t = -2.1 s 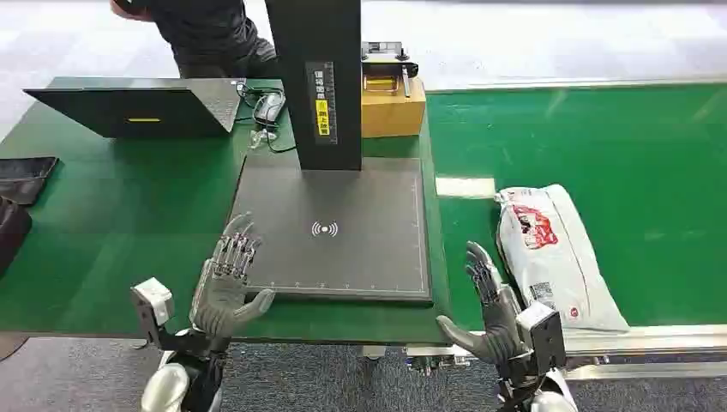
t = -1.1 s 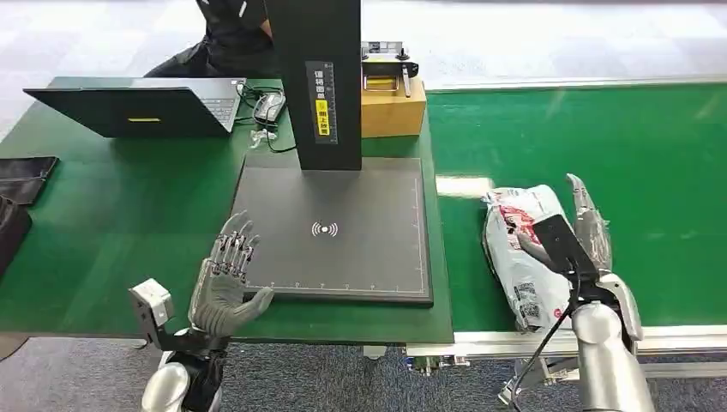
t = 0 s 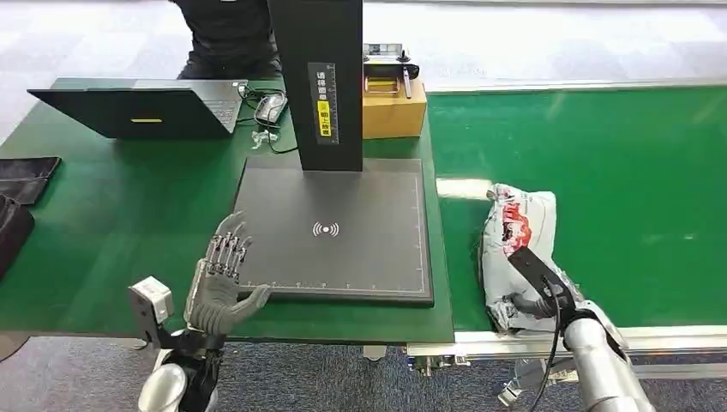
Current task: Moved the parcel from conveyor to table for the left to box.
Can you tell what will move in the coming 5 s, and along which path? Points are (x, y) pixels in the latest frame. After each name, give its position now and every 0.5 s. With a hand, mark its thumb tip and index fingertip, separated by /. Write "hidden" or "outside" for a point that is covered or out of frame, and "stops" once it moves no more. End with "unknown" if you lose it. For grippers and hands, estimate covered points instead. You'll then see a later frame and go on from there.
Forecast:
white plastic parcel with red print: (525, 261) (523, 261) (523, 246) (565, 178) (465, 205) (403, 186) (360, 201) (351, 216) (350, 225) stops
left robot hand: (268, 288)/(241, 212) (267, 290)/(239, 216) (262, 292)/(234, 219) (260, 292)/(233, 215) (268, 295)/(241, 209) (272, 290)/(247, 202) (279, 285)/(258, 197) (283, 288)/(265, 200) (283, 292)/(267, 205) (281, 296)/(264, 212) (279, 301)/(261, 219)
right robot hand: (508, 298)/(545, 262) (519, 292)/(543, 270) (518, 285)/(541, 255) (545, 242)/(577, 206) (481, 258)/(483, 216) (440, 225)/(424, 186) (396, 230)/(377, 195) (383, 238)/(361, 196) (392, 250)/(378, 200) (420, 273)/(436, 216) (449, 295)/(493, 232)

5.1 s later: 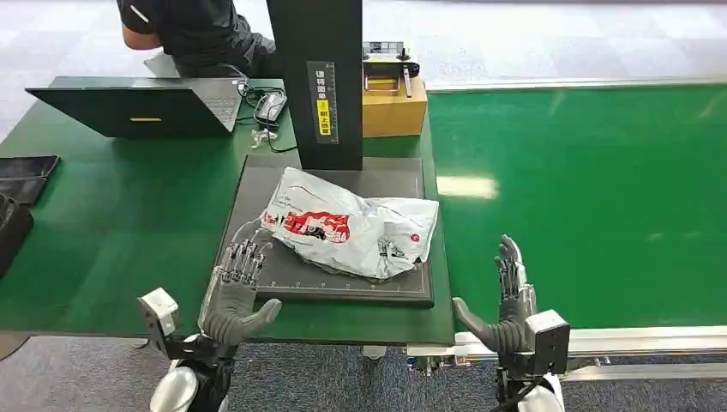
white plastic parcel with red print: (350, 226) (350, 226) (350, 226) (350, 226) (350, 226) (348, 226) (346, 225) (307, 219) (243, 211) (179, 224) (143, 240)
left robot hand: (278, 302)/(260, 221) (282, 303)/(265, 222) (286, 305)/(270, 224) (306, 296)/(282, 208) (360, 263)/(343, 163) (355, 261)/(341, 182) (350, 258)/(339, 201) (316, 249)/(300, 209) (263, 236)/(236, 209) (194, 244)/(154, 213) (152, 250)/(96, 215)
right robot hand: (454, 299)/(504, 236) (460, 301)/(512, 240) (465, 299)/(518, 241) (457, 302)/(507, 242) (452, 297)/(499, 239) (454, 297)/(501, 241) (456, 297)/(503, 243) (459, 298)/(508, 245) (464, 299)/(513, 248) (468, 301)/(520, 251) (471, 302)/(523, 253)

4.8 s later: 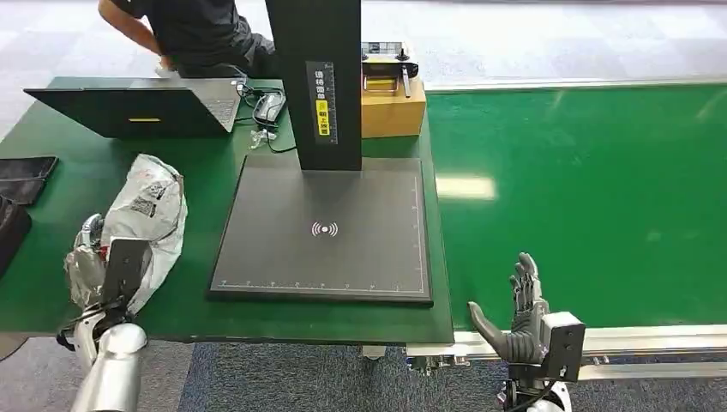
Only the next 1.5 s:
white plastic parcel with red print: (135, 236) (159, 249) stops
left robot hand: (145, 253)/(98, 216) (165, 246)/(93, 211) (149, 245)/(94, 196) (222, 272)/(189, 201)
right robot hand: (471, 303)/(524, 254) (470, 301)/(523, 252) (469, 300)/(521, 251) (455, 307)/(505, 245)
human hand: (176, 65)/(170, 72) (201, 66)/(193, 72) (206, 74)/(193, 84) (207, 74)/(191, 84)

